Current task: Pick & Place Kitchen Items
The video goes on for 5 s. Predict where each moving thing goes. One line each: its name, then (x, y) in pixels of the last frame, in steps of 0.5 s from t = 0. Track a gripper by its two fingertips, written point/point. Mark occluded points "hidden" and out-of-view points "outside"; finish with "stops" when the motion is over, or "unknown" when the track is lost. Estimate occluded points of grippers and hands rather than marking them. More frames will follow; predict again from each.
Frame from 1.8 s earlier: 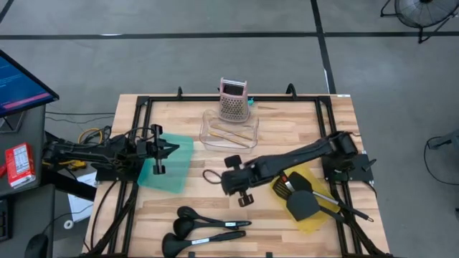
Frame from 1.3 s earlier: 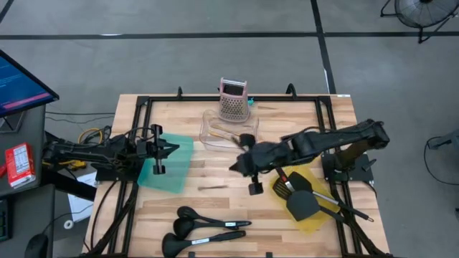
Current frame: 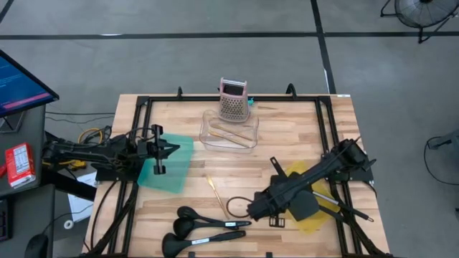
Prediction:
yellow cutting board: (306, 196) (308, 188) (308, 181) stops
wide black turner: (316, 209) (316, 204) (313, 199) stops
short black spatula: (291, 176) (298, 167) (305, 160) stops
robot's right gripper: (278, 204)/(278, 202) (283, 190)/(283, 189) (277, 176)/(277, 176) (231, 190)/(235, 183) (218, 202)/(224, 194) (220, 210)/(225, 201) (227, 204)/(229, 201) (230, 201)/(230, 200) (237, 200)/(237, 200) (235, 196)/(235, 194) (233, 210)/(234, 197)

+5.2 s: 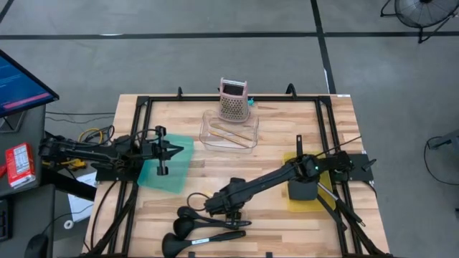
gold table knife: (222, 201) (222, 201) (222, 200) (222, 199) (223, 198) (225, 196) (226, 195) stops
robot's right gripper: (234, 211)/(236, 197) (237, 205)/(238, 201) (237, 200)/(237, 200) (235, 198)/(235, 197) (236, 196)/(236, 196) (246, 203)/(246, 200) (241, 209)/(245, 200) (230, 209)/(235, 201) (220, 211)/(221, 210) (237, 210)/(237, 210) (219, 211)/(219, 211)

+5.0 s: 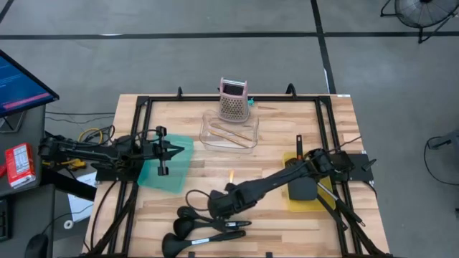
robot's right gripper: (219, 211)/(219, 211) (236, 209)/(236, 209) (241, 206)/(241, 206) (247, 187)/(246, 182) (239, 187)/(235, 177) (247, 182)/(243, 175) (244, 187)/(242, 182) (244, 181)/(244, 181) (241, 177)/(241, 177) (239, 171)/(239, 171) (245, 195)/(245, 186)

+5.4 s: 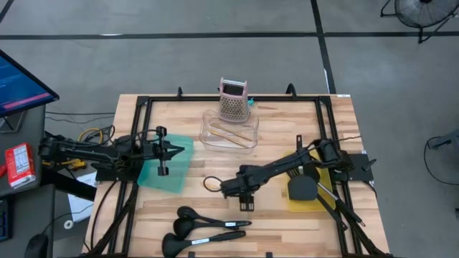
gold table knife: (226, 189) (227, 189) (226, 189) (225, 189) (229, 189) (231, 192) (233, 194) stops
robot's right gripper: (245, 196)/(245, 186) (246, 193)/(246, 192) (245, 191)/(245, 191) (245, 189)/(245, 189) (244, 187)/(244, 187) (247, 188)/(247, 188) (252, 180)/(252, 180) (256, 190)/(258, 186) (251, 199)/(254, 189) (247, 205)/(250, 196) (248, 210)/(250, 203)

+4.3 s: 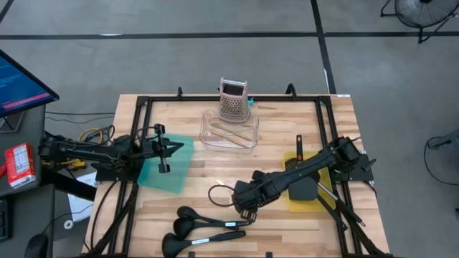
robot's left gripper: (184, 144)/(184, 144) (184, 144)/(184, 144) (183, 145)/(183, 146) (191, 146)/(191, 146) (209, 166)/(209, 166) (213, 171)/(214, 175) (215, 173)/(214, 181) (216, 182)/(215, 190) (222, 188)/(220, 195) (219, 195)/(217, 202) (217, 196)/(217, 197)
robot's right gripper: (247, 202)/(250, 193) (248, 209)/(250, 201) (248, 207)/(249, 203) (249, 201)/(249, 201) (251, 200)/(251, 200) (252, 201)/(252, 201) (252, 203)/(252, 203) stops

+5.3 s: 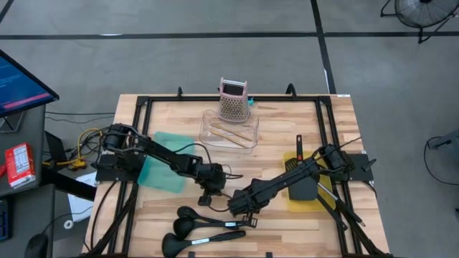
gold table knife: (234, 196) (231, 188) (231, 183) (231, 179) (231, 179) (231, 179) (232, 176) (232, 176) (236, 178) (240, 180) (240, 183)
robot's left gripper: (217, 196)/(217, 196) (219, 185)/(219, 185) (224, 171)/(224, 171) (223, 173)/(223, 173) (219, 174)/(219, 175) (216, 174)/(215, 178) (215, 174)/(215, 174) (216, 172)/(216, 172) (219, 164)/(219, 170) (221, 169)/(220, 178) (221, 170)/(220, 180)
robot's right gripper: (252, 206)/(252, 206) (254, 203)/(254, 200) (268, 193)/(270, 189) (252, 193)/(256, 186) (246, 186)/(247, 175) (250, 180)/(250, 170) (255, 178)/(256, 169) (257, 176)/(257, 175) (258, 179)/(258, 179) (257, 184)/(257, 184) (257, 185)/(257, 185)

